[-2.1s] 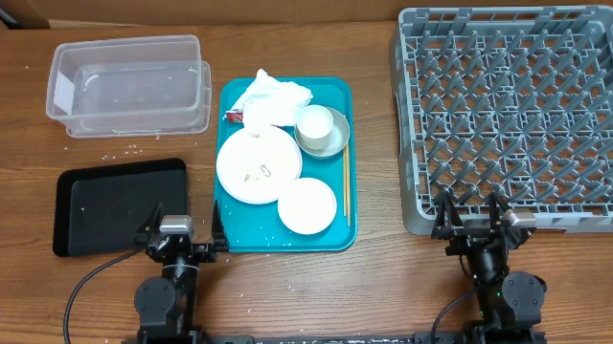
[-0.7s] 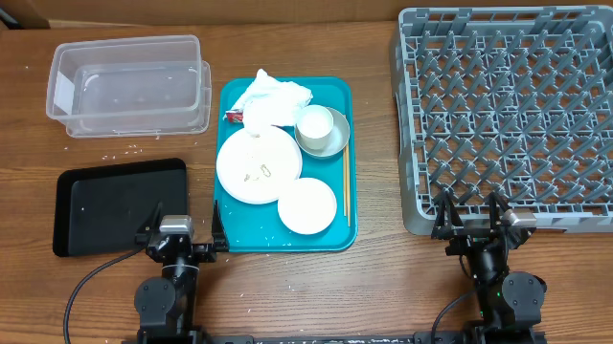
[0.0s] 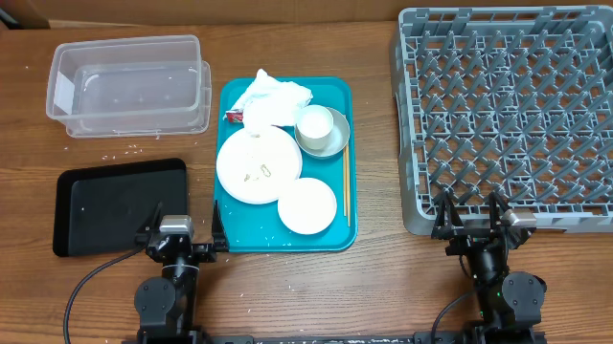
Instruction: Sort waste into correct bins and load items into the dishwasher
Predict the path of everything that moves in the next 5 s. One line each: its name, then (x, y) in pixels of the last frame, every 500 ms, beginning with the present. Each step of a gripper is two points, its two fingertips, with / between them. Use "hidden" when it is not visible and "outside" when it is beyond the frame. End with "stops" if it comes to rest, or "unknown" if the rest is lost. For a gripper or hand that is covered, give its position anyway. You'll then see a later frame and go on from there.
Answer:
crumpled white napkin: (272, 100) (272, 100) (272, 100) (272, 100) (272, 100) (272, 100) (272, 101) (272, 103) (273, 105) (260, 104) (236, 90)
robot's left gripper: (163, 202)/(215, 201) (169, 186)/(226, 196) (160, 184)/(224, 204) (196, 102)/(247, 127) (196, 64)/(243, 71) (210, 85)/(254, 86) (237, 93)/(281, 99) (237, 106)/(266, 102) (260, 108)/(260, 108) (252, 93)/(252, 93) (239, 75)/(239, 75)

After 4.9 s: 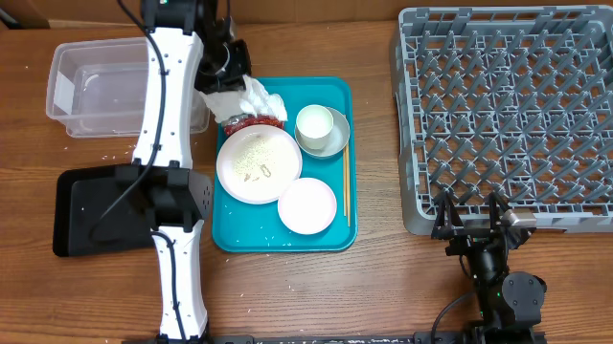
crumpled white napkin: (243, 100) (190, 65) (129, 69) (115, 87) (123, 97) stops
red wrapper: (253, 122) (254, 109) (254, 108) (254, 108) (254, 108) (254, 108) (254, 108) (255, 106) (258, 102) (253, 74) (200, 45)
robot's left gripper: (244, 86)/(244, 86) (180, 42)/(181, 42) (107, 52)/(107, 52) (106, 64)/(128, 41) (213, 52)/(237, 44) (249, 72)/(271, 59) (272, 105)/(284, 88) (270, 106)/(280, 88) (269, 105)/(270, 103) (267, 84)/(267, 84) (180, 36)/(180, 36)

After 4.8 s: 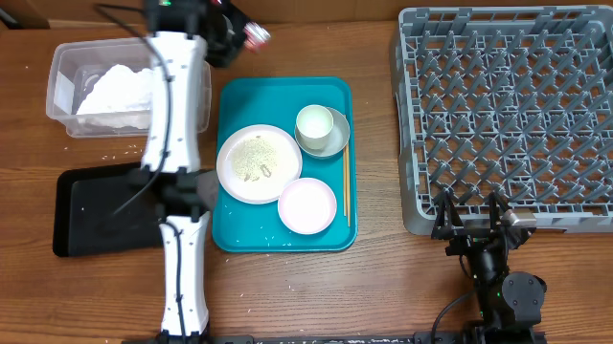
red wrapper: (242, 36) (137, 59) (147, 103) stops
robot's left gripper: (235, 38)/(235, 38) (139, 77)/(146, 55) (170, 53)/(177, 32) (267, 50)/(289, 36) (238, 44)/(275, 35) (84, 40)/(139, 7) (57, 93)/(105, 58) (53, 89)/(106, 62) stops
robot's right gripper: (444, 193)/(490, 192) (444, 193)/(490, 192) (444, 193)/(490, 192) (444, 193)/(490, 192) (444, 193)/(490, 192) (444, 193)/(490, 192) (451, 188)/(498, 188) (571, 220)/(576, 194) outside outside (298, 97)/(341, 90)

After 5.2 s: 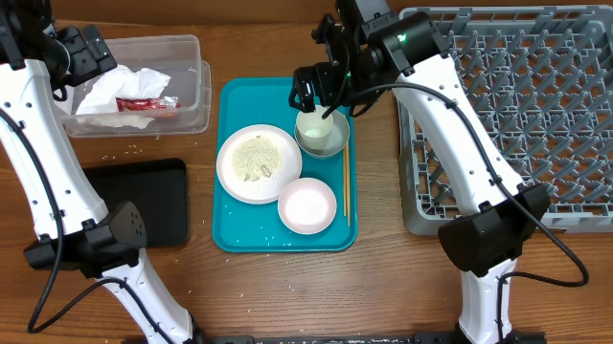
white cup: (314, 126) (314, 126) (314, 126) (314, 127) (315, 130) (314, 127) (313, 123) hidden (472, 64) (464, 71) (471, 81)
robot's right gripper: (292, 105)/(335, 98) (281, 122)/(322, 113) (284, 128)/(310, 120) (298, 140)/(309, 136) (298, 120)/(299, 119) (290, 129)/(308, 124) (303, 139)/(303, 139) (326, 82)/(326, 82) (470, 47)/(470, 47) (478, 57)/(478, 57) (488, 69)/(488, 70)

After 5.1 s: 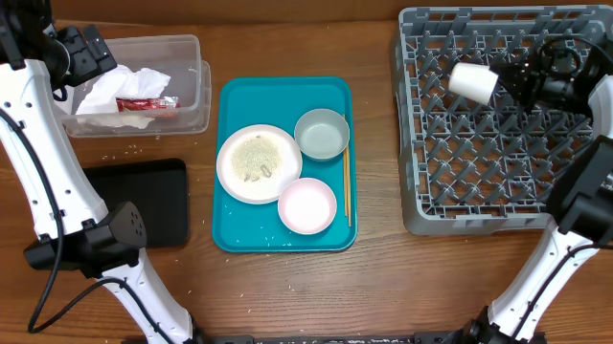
white cup: (473, 83) (471, 74) (468, 82) (480, 95) (480, 95) (480, 96) (481, 98) stops
robot's right gripper: (490, 70)/(490, 72) (486, 61)/(486, 61) (490, 75)/(490, 78) (540, 62)/(542, 74) (461, 73)/(461, 73) (476, 81)/(476, 81) (474, 79)/(474, 79) (498, 93)/(498, 93) (500, 71)/(501, 72) (475, 97)/(476, 98) (475, 107)/(475, 107)

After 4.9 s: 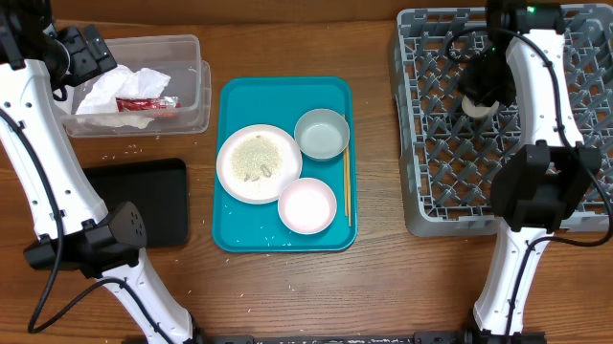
robot's right gripper: (476, 105)/(476, 105) (485, 91)/(485, 91) (499, 75)/(501, 76) (493, 78)/(495, 79) (487, 86)/(489, 87) (505, 84)/(506, 85) (477, 25)/(505, 41) (322, 66)/(369, 73) (282, 103)/(316, 109) (279, 120)/(303, 123) (291, 127)/(307, 129)

